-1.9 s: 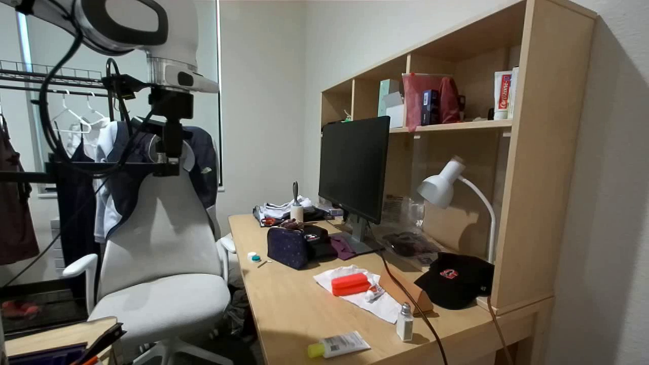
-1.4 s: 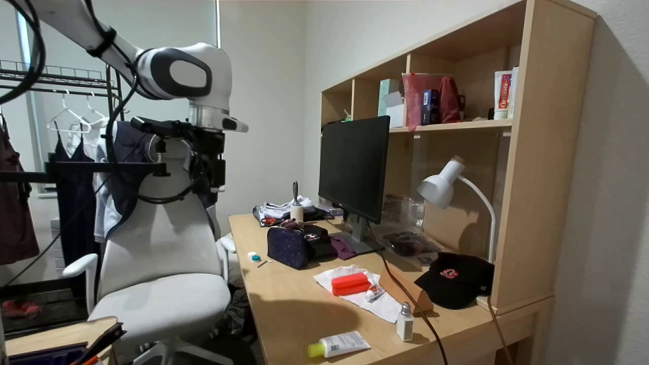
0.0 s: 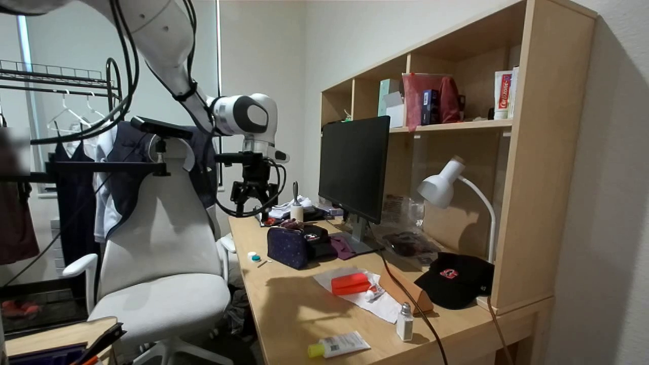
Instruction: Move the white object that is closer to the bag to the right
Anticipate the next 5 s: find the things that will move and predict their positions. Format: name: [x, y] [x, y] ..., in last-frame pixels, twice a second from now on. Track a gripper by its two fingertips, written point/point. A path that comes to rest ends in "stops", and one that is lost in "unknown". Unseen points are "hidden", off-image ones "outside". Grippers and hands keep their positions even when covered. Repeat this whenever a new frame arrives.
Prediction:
white and teal contact lens case: [253, 257] [253, 257] [253, 257] [253, 257] [253, 257] [253, 257] [253, 257] [254, 256] [257, 256] [259, 256] [268, 250]
gripper: [264, 221]/[241, 218] [274, 237]/[249, 232] [268, 244]/[242, 239] [269, 246]/[243, 240] [271, 256]/[247, 251] [268, 260]/[244, 256] [266, 259]/[242, 255] [264, 258]/[242, 255] [258, 259]/[248, 258] [263, 256]/[254, 255] [274, 251]/[264, 250]

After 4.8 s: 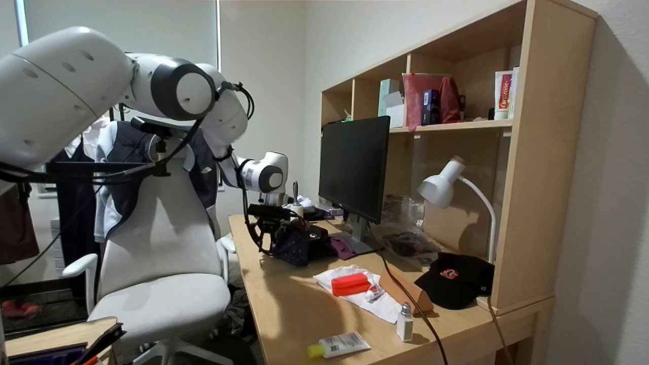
white and teal contact lens case: [265, 252] [271, 252] [277, 257] [280, 266] [278, 276] [272, 285] [268, 293] stops
gripper: [270, 252]/[261, 251] [274, 251]/[265, 250] [280, 258]/[271, 257] [287, 267]/[279, 265] [283, 281]/[276, 278] [270, 296]/[265, 291] [274, 283]/[259, 274] [271, 274]/[250, 269] [276, 278]/[253, 275] [280, 282]/[257, 279] [283, 285]/[259, 282]

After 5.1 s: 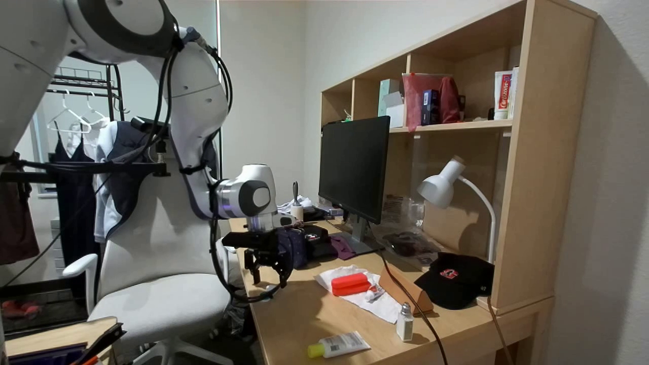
white and teal contact lens case: [268, 293] [268, 293] [271, 291] [278, 286] [286, 281] [294, 289] [299, 297] [301, 302] [301, 304] [298, 305] [295, 306]
gripper: [283, 286]/[259, 283] [286, 292]/[262, 288] [282, 293]/[270, 290] [282, 292]/[273, 289] [292, 280]/[283, 277] [301, 285]/[294, 279] [302, 300]/[298, 292] [306, 300]/[304, 290] [296, 313]/[294, 304] [290, 311]/[286, 300] [281, 284]/[270, 269]

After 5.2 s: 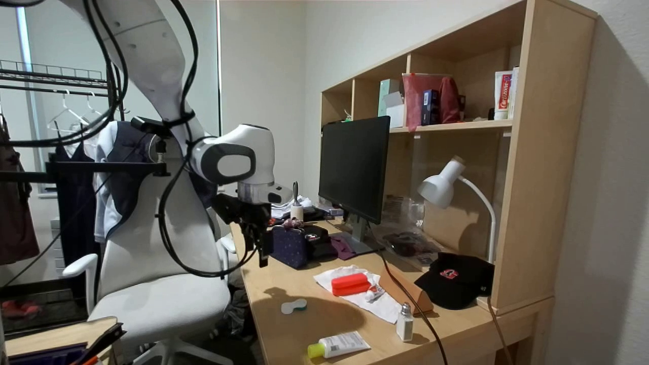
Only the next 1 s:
gripper: [263, 265]/[250, 251] [224, 239]/[212, 225] [229, 207]/[219, 196]

